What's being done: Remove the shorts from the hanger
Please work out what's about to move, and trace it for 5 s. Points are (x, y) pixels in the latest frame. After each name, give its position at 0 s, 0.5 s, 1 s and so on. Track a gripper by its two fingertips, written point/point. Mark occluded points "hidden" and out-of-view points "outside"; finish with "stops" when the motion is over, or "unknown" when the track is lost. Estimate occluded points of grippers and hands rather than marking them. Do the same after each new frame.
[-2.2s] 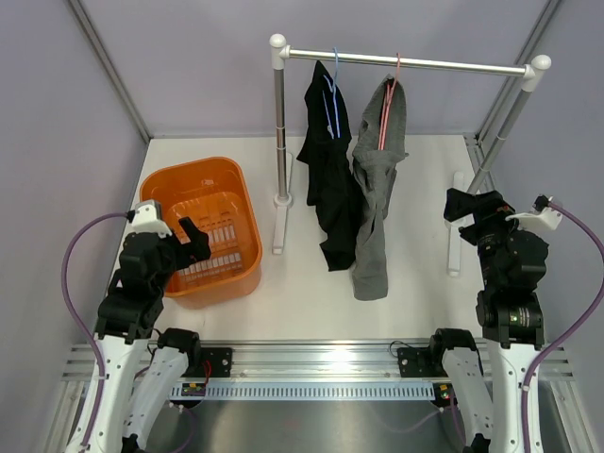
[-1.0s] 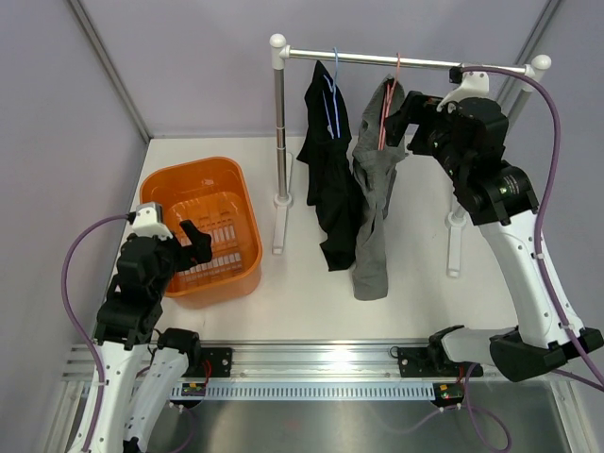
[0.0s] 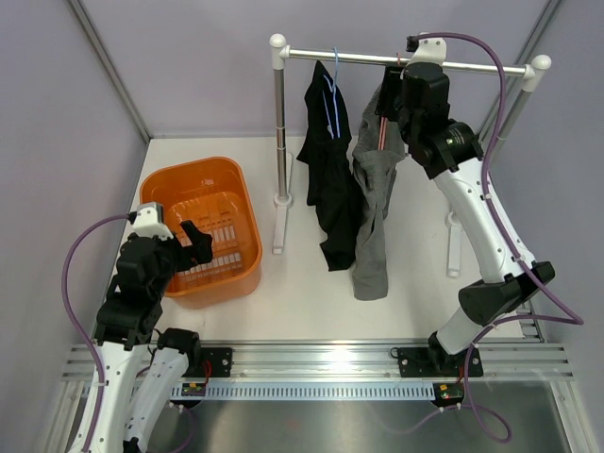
grey shorts: (377, 184) (378, 184) (378, 185) (386, 191) (411, 229) (418, 267) (421, 280) (426, 286) (430, 290) (430, 283) (430, 282)
pink wire hanger: (386, 123) (387, 123) (387, 124) (401, 131) (432, 172) (438, 215) (439, 233) (444, 240) (450, 243) (451, 236) (453, 235)
robot's left gripper: (176, 243)/(210, 236) (176, 243)/(210, 236) (176, 243)/(210, 236) (176, 243)/(210, 236) (195, 235)/(227, 234) (254, 193)/(285, 206) (351, 183)/(388, 206) (387, 189)/(420, 210) (412, 190)/(414, 190) (409, 167)/(409, 167) (410, 161)/(410, 161)
robot's right gripper: (384, 94)/(406, 96) (384, 94)/(398, 95) (390, 94)/(390, 94) (404, 97)/(404, 97) (441, 133)/(442, 133) (438, 180)/(438, 180) (439, 191)/(439, 191) (447, 199)/(448, 199) (450, 201)/(450, 201) (456, 200)/(456, 200) (460, 203)/(461, 203)

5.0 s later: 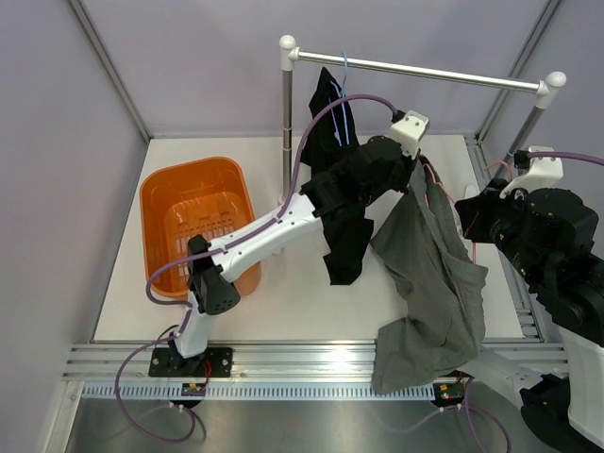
grey shorts: (429, 281) (432, 289) (433, 306) (398, 301) (239, 213) (149, 173) (213, 213) (195, 195) (200, 156) (211, 133) (208, 165)
pink wire hanger: (453, 235) (453, 235) (455, 232) (457, 213) (457, 199) (456, 199) (452, 202) (450, 207) (450, 207) (449, 208) (442, 207)
robot's left gripper: (411, 161)/(411, 161) (403, 161)/(403, 161) (414, 204)/(414, 204) (411, 249)/(411, 249) (132, 78)/(132, 78) (187, 105)/(187, 105) (175, 89)/(175, 89) (144, 55)/(144, 55) outside (157, 19)/(158, 19) (107, 70)/(107, 70)
robot's right gripper: (460, 203)/(461, 203) (463, 204)/(464, 204) (464, 199)/(464, 199) (462, 163)/(463, 163) (467, 156)/(467, 156) (465, 155)/(465, 155) (459, 157)/(460, 157) (458, 161)/(458, 161) (456, 160)/(457, 160) (456, 162)/(457, 162) (447, 167)/(447, 167)

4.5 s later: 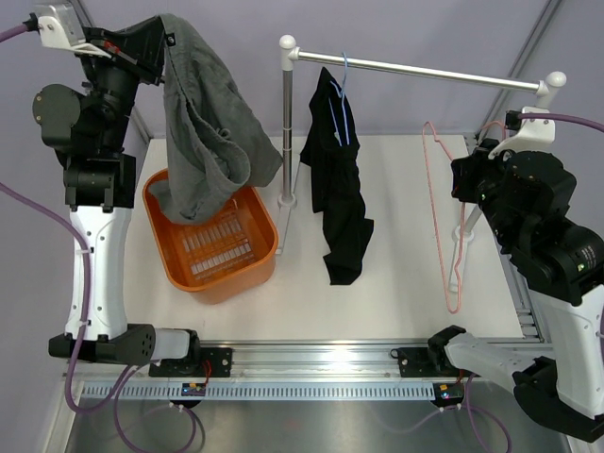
grey shorts: (211, 131) (209, 162) (206, 194) (209, 220) (217, 227) stops
pink wire hanger: (449, 208) (443, 207) (437, 207) (426, 199) (425, 169) (428, 140) (425, 133) (424, 139) (433, 136) (432, 136) (427, 134)
robot's left gripper: (157, 15)/(157, 15) (113, 63)/(113, 63) (117, 97)/(117, 97) (180, 175)/(198, 164) (205, 195)/(232, 185) (207, 222)/(238, 225) (205, 234)/(236, 237) stops
robot's right gripper: (457, 162)/(457, 162) (448, 167)/(449, 167) (443, 167)/(443, 167) (426, 157)/(426, 157) (440, 126)/(440, 126) (428, 96)/(428, 96) (424, 90)/(424, 90) (428, 100)/(428, 100) (421, 107)/(433, 109) (429, 120)/(461, 126) (386, 137)/(423, 133)

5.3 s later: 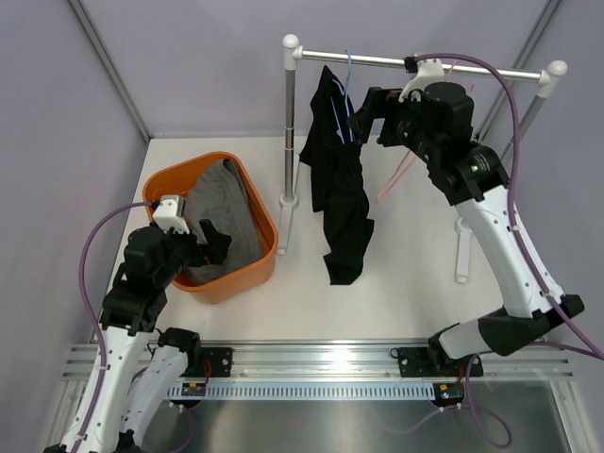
black shorts: (338, 176) (338, 176) (338, 176) (338, 176) (338, 176) (338, 178) (349, 184) (360, 230) (360, 266) stops
blue wire hanger: (344, 119) (344, 119) (344, 119) (344, 119) (343, 119) (343, 122) (359, 132) (366, 188) (357, 226) (349, 238) (350, 234)
robot's left gripper: (197, 237)/(230, 237) (198, 238)/(230, 238) (198, 239)/(231, 240) (199, 239)/(231, 240) (199, 240)/(231, 241) (200, 241)/(232, 242) (200, 240)/(232, 242) (217, 227)/(245, 233) (275, 205)/(303, 217) (300, 200)/(328, 207) (321, 202)/(322, 202)
robot's right gripper: (350, 120)/(386, 117) (341, 97)/(365, 96) (332, 93)/(348, 91) (335, 92)/(347, 91) (342, 89)/(342, 89) (342, 91)/(342, 91) (361, 92)/(361, 92) (366, 157)/(366, 157) (342, 194)/(342, 194) (337, 198)/(337, 198) (342, 198)/(342, 198)

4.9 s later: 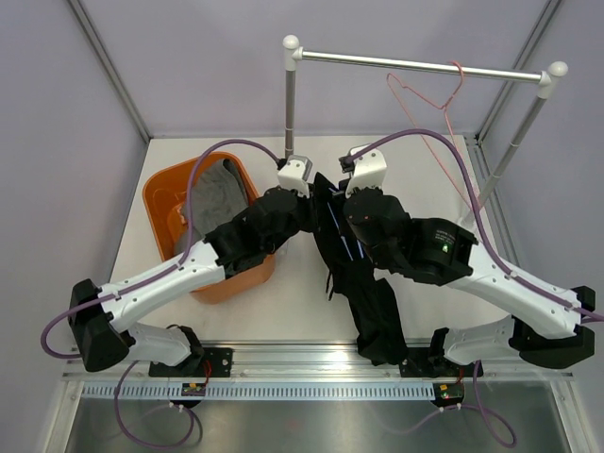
black shorts: (360, 270) (357, 264) (359, 271) (337, 269) (215, 186) (184, 178) (219, 156) (209, 158) (216, 204) (223, 219) (224, 220)
blue wire hanger: (351, 236) (344, 221) (351, 205) (360, 176) (360, 183) (359, 196) (360, 211) (359, 213) (351, 213) (344, 195) (351, 169)
robot's left gripper: (321, 202)/(325, 203) (308, 174)/(308, 174) (315, 185)/(316, 185) (313, 201)/(314, 201) (136, 52)/(137, 52) (155, 31)/(155, 31) (170, 15)/(170, 15) (147, 59)/(148, 59) (173, 149)/(180, 147) (179, 186)/(211, 170) (200, 188)/(234, 183)
robot's right gripper: (341, 198)/(341, 198) (343, 205)/(343, 205) (354, 197)/(354, 197) (370, 142)/(370, 142) (360, 151)/(361, 151) (355, 164)/(355, 164) (355, 183)/(355, 183) (355, 182)/(355, 182) (343, 180)/(343, 180) (343, 163)/(343, 163) (350, 135)/(350, 135)

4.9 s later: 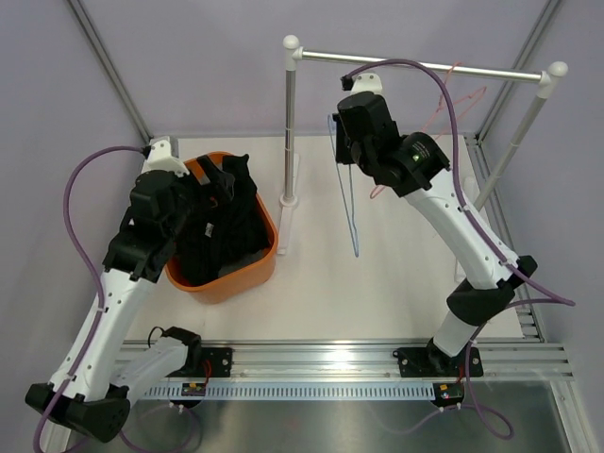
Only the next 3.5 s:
blue wire hanger: (346, 176) (364, 150) (356, 139) (348, 125) (343, 126) (354, 127) (357, 128) (353, 123)
robot's left gripper: (198, 185)/(231, 176) (204, 212)/(237, 215) (207, 230)/(239, 236) (207, 235)/(239, 241) stops
robot's right gripper: (344, 143)/(344, 143) (363, 118)/(363, 118) (355, 107)/(355, 107) (351, 89)/(351, 89) (344, 96)/(344, 96) (343, 105)/(351, 105) (346, 114)/(380, 115) (375, 152)/(410, 150)

